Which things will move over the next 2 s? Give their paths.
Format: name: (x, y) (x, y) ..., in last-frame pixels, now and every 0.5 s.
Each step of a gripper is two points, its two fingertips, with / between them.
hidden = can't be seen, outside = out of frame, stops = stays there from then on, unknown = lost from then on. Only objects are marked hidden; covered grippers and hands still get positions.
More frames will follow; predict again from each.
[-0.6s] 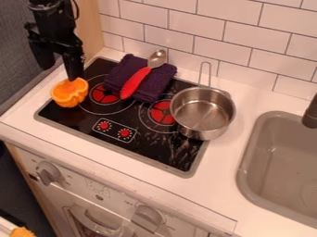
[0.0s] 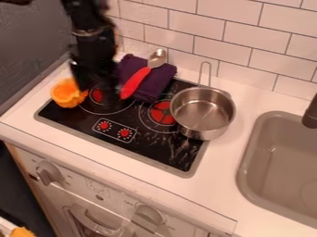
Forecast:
black robot gripper: (83, 91)/(112, 105) (150, 115)/(163, 127) (177, 124)/(186, 141) (146, 105)/(161, 120) (78, 67)/(104, 76)

